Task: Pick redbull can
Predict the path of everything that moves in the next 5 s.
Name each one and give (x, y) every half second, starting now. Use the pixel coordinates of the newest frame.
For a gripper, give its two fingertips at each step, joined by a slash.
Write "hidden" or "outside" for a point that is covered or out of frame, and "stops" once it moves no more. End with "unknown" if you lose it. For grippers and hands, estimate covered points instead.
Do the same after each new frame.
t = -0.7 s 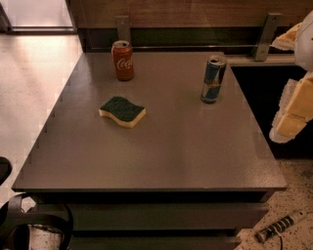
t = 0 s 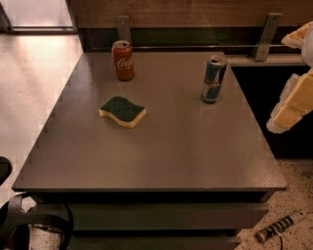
robot gripper: (272, 128)/(284, 41) (261, 119)/(289, 49) (245, 104)/(283, 48) (232, 93)/(274, 46) (225, 94)/(264, 49) (218, 94)/(253, 53) (209, 95)/(239, 58) (201, 97)/(227, 63) (199, 93)/(218, 68) (198, 87)/(213, 72) (200, 84)/(210, 74)

